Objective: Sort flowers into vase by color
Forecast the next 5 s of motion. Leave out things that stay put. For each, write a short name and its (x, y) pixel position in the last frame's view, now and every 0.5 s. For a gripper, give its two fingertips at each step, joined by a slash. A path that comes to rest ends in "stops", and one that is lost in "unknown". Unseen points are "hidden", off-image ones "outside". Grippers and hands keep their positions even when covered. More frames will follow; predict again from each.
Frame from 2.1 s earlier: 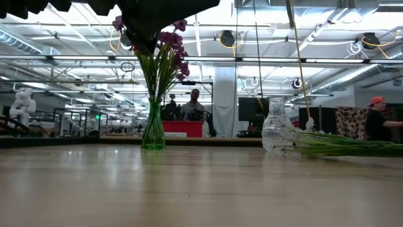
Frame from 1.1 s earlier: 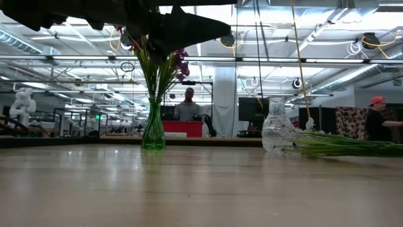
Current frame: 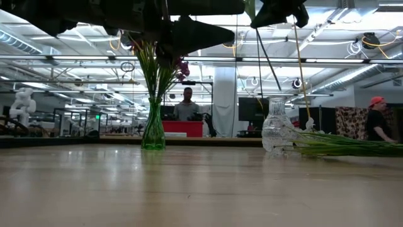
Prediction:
white tulip: (257, 32) (257, 33) (256, 37) (254, 43) (254, 51) (254, 57) (256, 62) (258, 67) (260, 70) stops
robot's left gripper: (235, 34)/(244, 7) (233, 49)/(243, 27) (227, 79)/(238, 68) (226, 83)/(236, 73) (227, 83)/(237, 72) (226, 87)/(234, 77) stops
robot's right gripper: (252, 27)/(252, 27) (253, 30)/(253, 30) (253, 32)/(253, 32) (250, 41)/(250, 41) (248, 48)/(248, 48) (251, 59)/(252, 59) (252, 68)/(252, 68) (255, 72)/(255, 72) (259, 75)/(259, 75) (259, 76)/(261, 76) (257, 79)/(264, 79)

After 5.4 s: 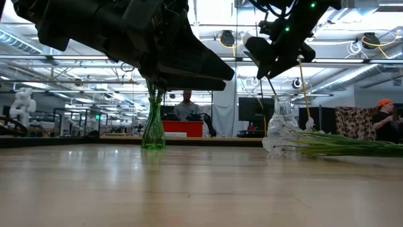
white flower bunch: (337, 144) (337, 144) (337, 144) (337, 144) (337, 144) (337, 144) (336, 143) (328, 140) (312, 98) (303, 39) (298, 9)
robot's left gripper: (225, 86)/(233, 76) (225, 86)/(233, 76) (225, 87)/(233, 77) (224, 88)/(233, 75) (224, 88)/(234, 74) (225, 87)/(234, 73) (225, 87)/(234, 72) (225, 87)/(234, 72) (225, 87)/(234, 72) (236, 61)/(246, 39) outside
robot's right gripper: (258, 79)/(268, 78) (273, 69)/(285, 72) (308, 63)/(319, 71) (353, 96)/(362, 100) (358, 127)/(368, 124) (362, 136)/(369, 132) (357, 158)/(366, 154) (342, 149)/(343, 149) (326, 122)/(326, 122) (286, 28)/(286, 29) outside

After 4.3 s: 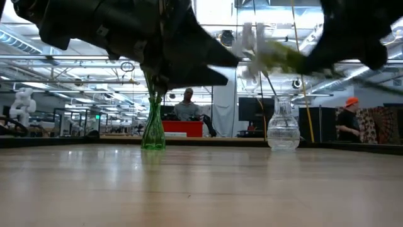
white flower bunch: (302, 62) (305, 12) (290, 9) (274, 9) (263, 10) (261, 15) (257, 22) (257, 28) (255, 35) (254, 40) (261, 28)
robot's left gripper: (227, 82)/(237, 66) (243, 31)/(253, 4) outside (260, 15)/outside (267, 3)/outside (267, 23)/(268, 20) (262, 50)/(262, 49) (260, 61)/(261, 60) (257, 68)/(258, 67) (252, 77)/(253, 75) (257, 68)/(258, 65)
robot's right gripper: (303, 73)/(303, 74) outside outside outside outside outside outside outside outside outside outside

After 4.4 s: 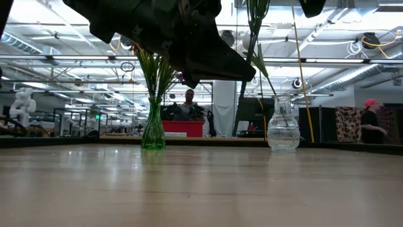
white flower bunch: (253, 42) (260, 29) (267, 17) (276, 8) (292, 12) (298, 19) (296, 28) (290, 38) (285, 48) (281, 57) (279, 62)
robot's left gripper: (252, 77)/(253, 75) (256, 69)/(257, 67) (256, 71)/(262, 51) (245, 90)/(251, 71) (250, 86)/(258, 69) (257, 73)/(266, 55) (258, 72)/(266, 54) (256, 75)/(264, 58) (256, 77)/(264, 60) (255, 77)/(263, 60) (254, 79)/(262, 63)
robot's right gripper: outside outside outside outside outside (299, 0)/(300, 1) (297, 13)/(297, 13) (288, 25)/(289, 25) (283, 36)/(283, 36) (278, 47)/(279, 47) (274, 55)/(275, 55)

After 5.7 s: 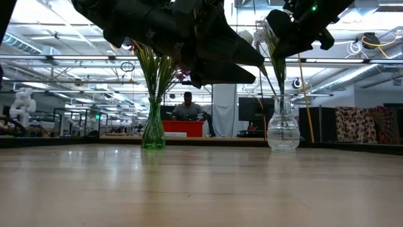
robot's left gripper: (254, 79)/(262, 62) (254, 79)/(262, 62) (255, 78)/(263, 61) (255, 78)/(263, 61) (255, 78)/(262, 62) (256, 75)/(263, 56) (263, 17)/outside outside (402, 79)/outside (384, 142)/outside (382, 166)/outside
robot's right gripper: (273, 58)/(277, 59) (271, 59)/(277, 61) (274, 65)/(283, 66) (281, 68)/(291, 71) (299, 61)/(309, 67) (316, 50)/(322, 61) (321, 57)/(325, 70) (356, 46)/(349, 68) (360, 42)/(352, 63) (360, 41)/(352, 62) (356, 39)/(349, 61)

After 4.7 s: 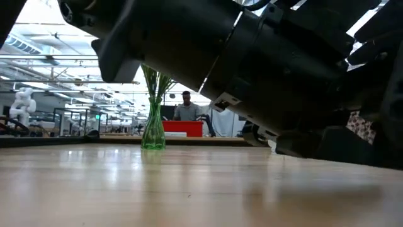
blue flower: hidden hidden hidden (372, 167) (372, 167) (359, 158) (337, 142) (316, 126) (276, 52) hidden hidden
robot's left gripper: (386, 155)/outside (379, 170)/outside (397, 139)/outside (376, 148)/outside (363, 168)/outside (376, 172)/(379, 173) (370, 173)/(372, 173) (276, 114)/(277, 114) (167, 22)/(168, 22) outside outside
robot's right gripper: (356, 40)/(349, 61) (356, 39)/(349, 61) (356, 39)/(349, 60) (356, 39)/(349, 60) (356, 39)/(349, 60) (356, 39)/(349, 60) (356, 32)/(348, 56) (358, 25)/(347, 50) (354, 23)/(345, 49) (326, 35)/(319, 56) (311, 14)/(303, 35)

